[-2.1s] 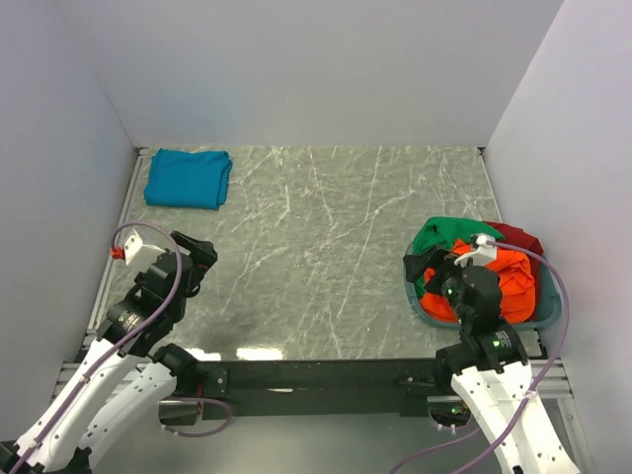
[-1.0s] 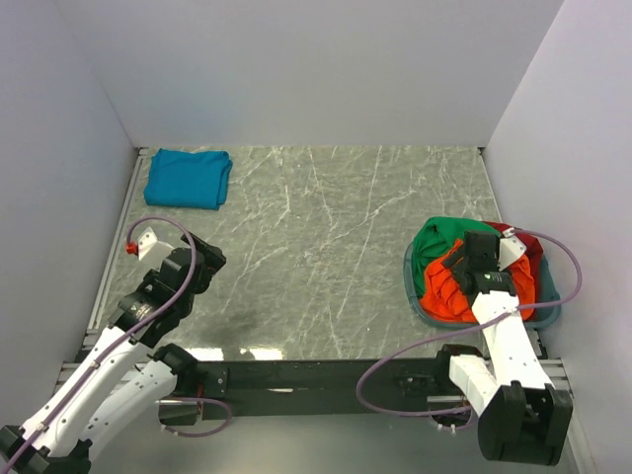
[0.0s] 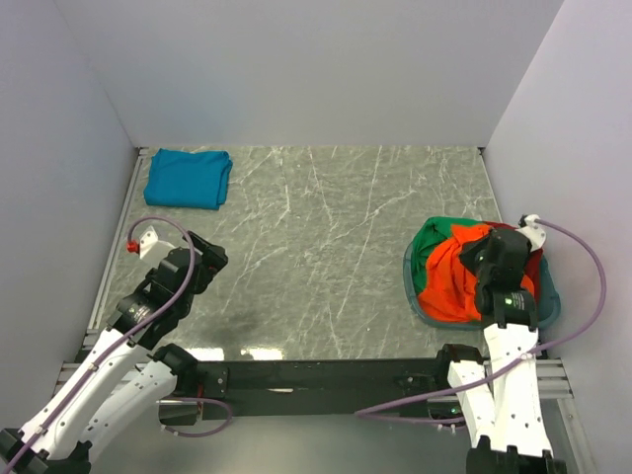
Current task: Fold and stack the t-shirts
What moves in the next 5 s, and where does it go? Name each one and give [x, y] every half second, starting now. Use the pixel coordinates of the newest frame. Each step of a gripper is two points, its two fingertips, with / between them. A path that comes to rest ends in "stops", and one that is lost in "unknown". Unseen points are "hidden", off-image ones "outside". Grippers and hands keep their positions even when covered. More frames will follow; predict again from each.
orange t-shirt: [472, 274] [464, 242] [431, 212] [354, 217] [286, 230] [307, 262] [317, 271] stops
robot's left gripper: [196, 273]/[222, 249] [201, 271]/[227, 249] [204, 272]/[230, 250] [203, 279]/[228, 256] [199, 289]/[222, 265] [203, 295]/[228, 270] [232, 300]/[257, 280] [253, 306]/[273, 293] [269, 301]/[273, 299] [268, 298]/[268, 298] [263, 303]/[263, 303]
robot's right gripper: [468, 245]/[468, 245] [483, 189]/[483, 189] [454, 161]/[454, 161] [365, 172]/[365, 172] [285, 187]/[285, 187] [333, 232]/[333, 232] [348, 238]/[375, 245] [350, 233]/[377, 237] [310, 234]/[336, 224] [292, 247]/[311, 234] [305, 250]/[313, 245]

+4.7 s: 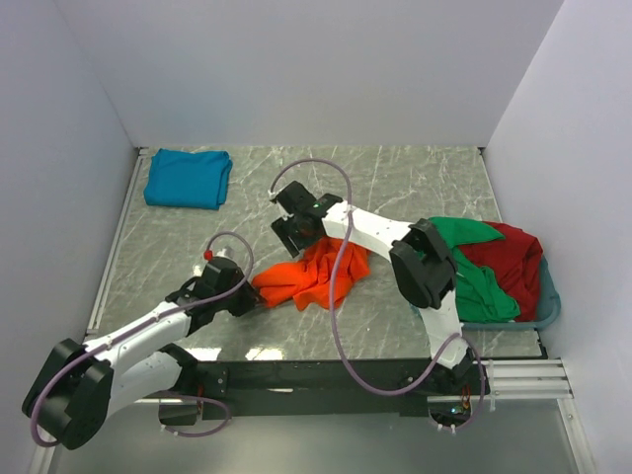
orange t-shirt: [318, 271] [314, 275] [316, 268] [320, 268] [323, 268] [316, 266] [280, 269] [267, 276] stops
robot's left gripper: [265, 301]/[265, 301] [261, 304]/[261, 304] [247, 278]/[247, 278] [209, 214]/[209, 214] [146, 175]/[146, 175] [160, 125]/[160, 125] [200, 200]/[226, 184] [198, 227]/[225, 207] [204, 283]/[229, 261] stops
robot's right gripper: [293, 253]/[311, 240] [312, 248]/[312, 248] [329, 208]/[329, 208] [367, 178]/[367, 178] [422, 175]/[422, 175] [407, 160]/[407, 160] [315, 200]/[338, 198] [315, 230]/[342, 224] [324, 272]/[343, 270] [330, 274]/[339, 273] [337, 272]/[337, 272]

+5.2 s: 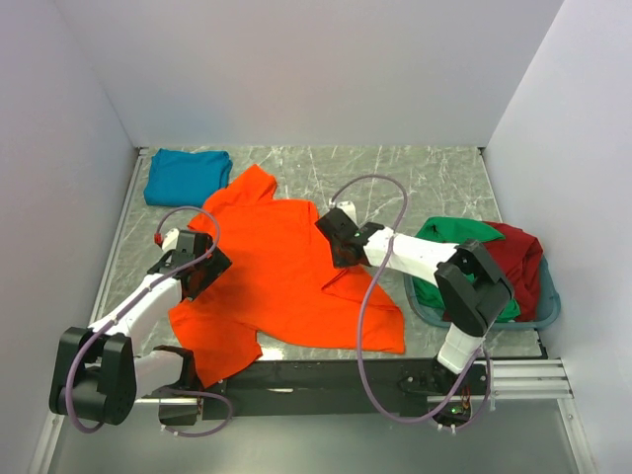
orange t-shirt: [267, 276] [273, 274] [279, 269] [278, 267] stops
robot's left gripper: [201, 287]/[226, 265] [200, 288]/[225, 266] [200, 285]/[225, 264] [197, 269]/[221, 246] [201, 253]/[225, 230] [211, 249]/[235, 230] [215, 236]/[240, 217] [210, 236]/[235, 216] [223, 331]/[251, 308] [222, 357]/[239, 337] [228, 361]/[240, 345]
robot's right gripper: [345, 260]/[345, 260] [374, 211]/[374, 211] [393, 191]/[393, 191] [376, 182]/[404, 180] [350, 224]/[380, 223] [338, 241]/[365, 239] [342, 234]/[369, 233] [341, 215]/[370, 215] [344, 252]/[373, 250] [348, 260]/[377, 258] [347, 259]/[376, 256]

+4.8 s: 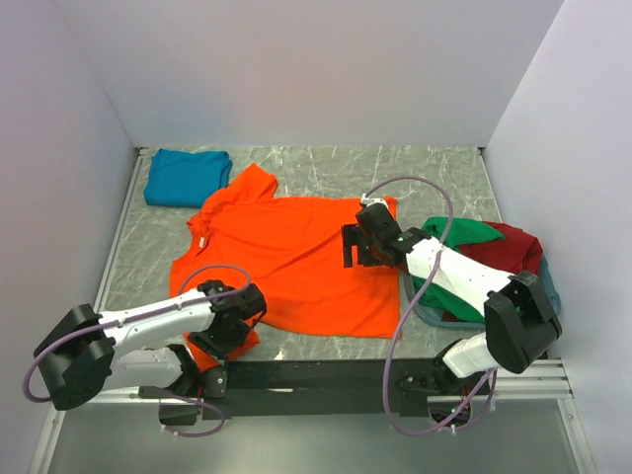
orange t-shirt: [278, 264] [278, 264] [278, 265] [278, 265] [278, 266] [278, 266] [278, 266] [278, 266] [280, 268] [284, 263] [287, 252]
robot's left gripper: [226, 362]/[239, 344] [236, 354]/[239, 349] [232, 355]/[232, 355] [227, 356]/[228, 355] [228, 355]/[228, 355] [226, 358]/[226, 358] [225, 356]/[225, 356] [225, 355]/[225, 355] [224, 352]/[224, 351] [227, 320]/[227, 320] [230, 283]/[230, 282]
robot's right gripper: [347, 259]/[376, 257] [350, 263]/[379, 260] [352, 297]/[382, 293] [369, 328]/[398, 330] [377, 327]/[399, 331] [376, 328]/[396, 333] [382, 328]/[402, 330] [387, 332]/[393, 332] [393, 336]/[396, 336] [388, 312]/[390, 312] [389, 286]/[391, 286]

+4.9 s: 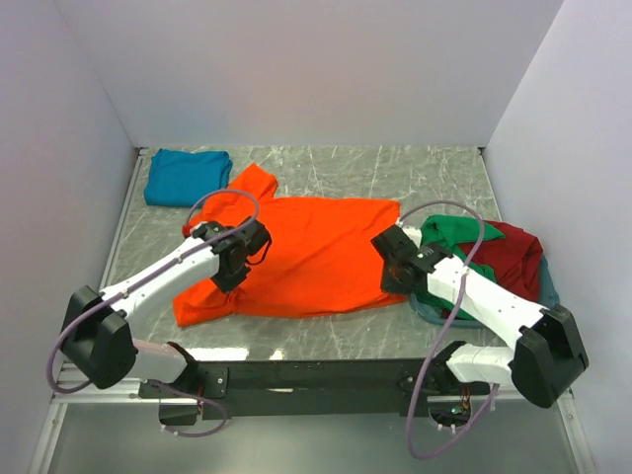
orange t-shirt: [286, 253] [288, 249] [289, 246] [289, 246] [289, 246] [289, 245] [289, 243] stops
robot's left gripper: [230, 287]/[230, 286] [235, 259]/[236, 258] [228, 242]/[245, 232] [210, 261]/[238, 241] [214, 269]/[231, 254] [225, 264]/[226, 263] [220, 252]/[223, 249] [221, 255]/[224, 252] [222, 239]/[222, 239] [219, 217]/[219, 217] [205, 218]/[225, 195]
robot's right gripper: [390, 289]/[391, 289] [387, 267]/[389, 267] [382, 256]/[399, 259] [356, 254]/[385, 256] [347, 270]/[376, 270] [351, 272]/[380, 272] [352, 272]/[381, 272] [353, 272]/[382, 272] [353, 272]/[382, 272] [354, 271]/[383, 271] [354, 267]/[383, 267]

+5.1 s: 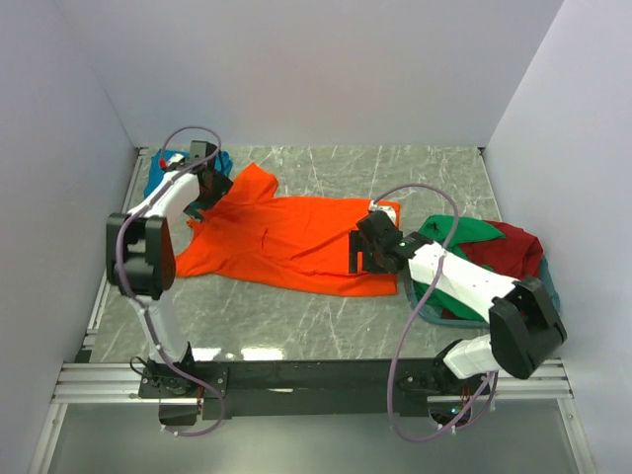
orange t-shirt: [288, 238] [288, 238] [288, 238] [290, 242] [290, 242] [286, 248] [280, 262] [276, 274] stops
robot's left gripper: [204, 217]/[224, 194] [199, 258]/[221, 232] [207, 274]/[229, 250] [195, 298]/[215, 272] [197, 266]/[218, 239] [205, 262]/[226, 238] [188, 306]/[206, 276] [178, 295]/[193, 262] [190, 275]/[210, 247] [188, 278]/[208, 252] [185, 276]/[205, 250]
robot's right gripper: [354, 266]/[384, 266] [354, 271]/[383, 272] [350, 280]/[378, 280] [357, 293]/[386, 294] [352, 278]/[382, 280] [353, 288]/[383, 291] [349, 305]/[378, 307] [354, 318]/[385, 315] [356, 293]/[385, 285] [371, 297]/[393, 277] [373, 303]/[387, 283]

